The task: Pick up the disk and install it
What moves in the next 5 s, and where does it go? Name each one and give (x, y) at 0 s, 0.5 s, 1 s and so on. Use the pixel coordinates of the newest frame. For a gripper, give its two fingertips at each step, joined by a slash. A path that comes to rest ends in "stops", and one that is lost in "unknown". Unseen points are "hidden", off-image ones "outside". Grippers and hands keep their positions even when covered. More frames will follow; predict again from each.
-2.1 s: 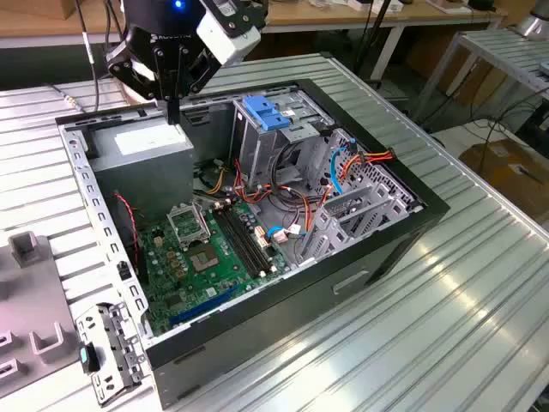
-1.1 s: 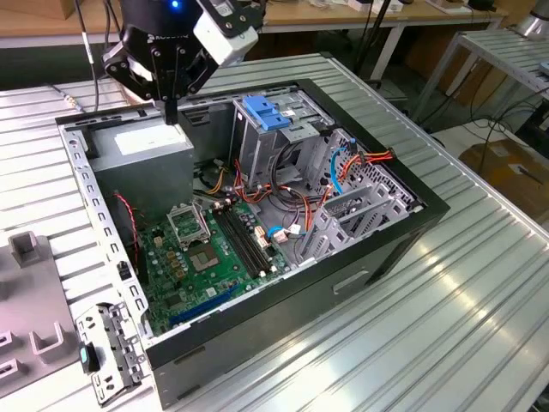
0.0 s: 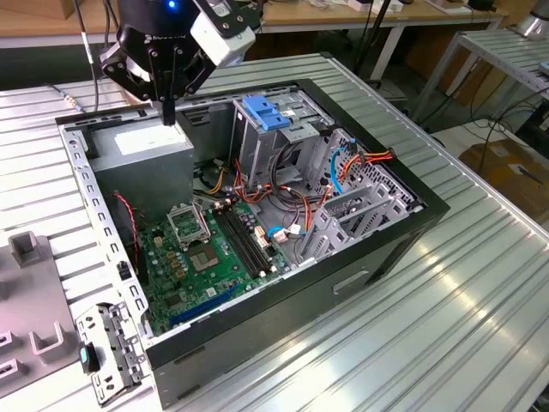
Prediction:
gripper: (168, 123)/(168, 123) (167, 123)/(167, 123) (166, 123)/(166, 123) (165, 123)/(165, 123) (164, 123)/(164, 124) (163, 124)/(162, 124) (162, 124)/(161, 124) (161, 124)/(160, 124) stops

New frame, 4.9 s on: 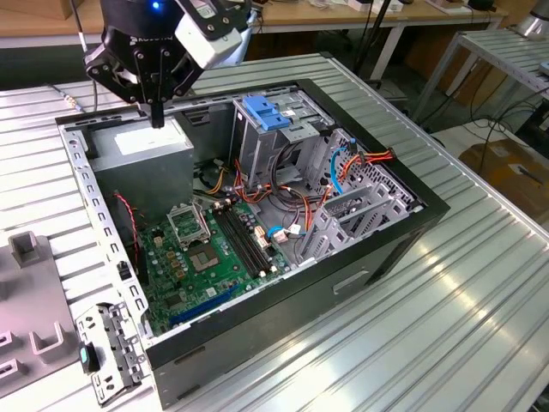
gripper: (157, 125)/(156, 125) (156, 125)/(155, 126) (155, 126)/(154, 126) (153, 126)/(153, 126) (152, 126)/(151, 126) (150, 127)/(149, 127) (147, 127)/(147, 128) (142, 129)/(141, 129) (139, 129)/(138, 129) (135, 130)/(135, 130) (132, 131)/(131, 131)

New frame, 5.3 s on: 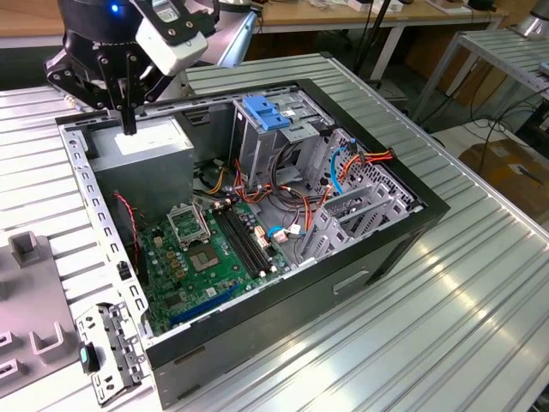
gripper: (130, 132)/(129, 132) (124, 133)/(124, 133) (120, 134)/(119, 134) (115, 135)/(115, 135) (109, 137)/(109, 137) (105, 138)/(104, 138) (100, 139)/(99, 139) (96, 140)/(95, 140) (90, 141)/(89, 141) (85, 142)/(85, 143) (81, 143)/(80, 144)

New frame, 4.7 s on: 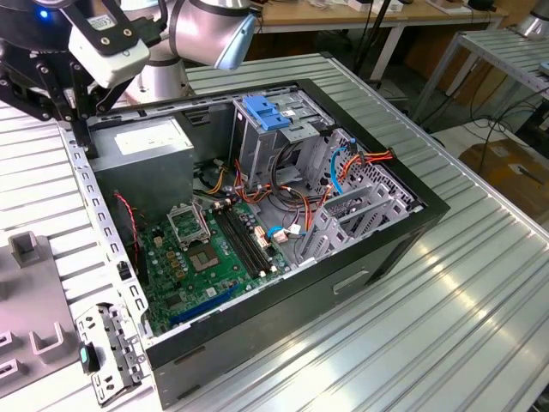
gripper: (84, 143)/(83, 143) (79, 144)/(78, 144) (74, 145)/(73, 145) (67, 147)/(66, 147) (51, 150)/(51, 150) (41, 152)/(40, 152) (29, 155)/(29, 155) (16, 157)/(15, 157) (0, 160)/outside outside outside

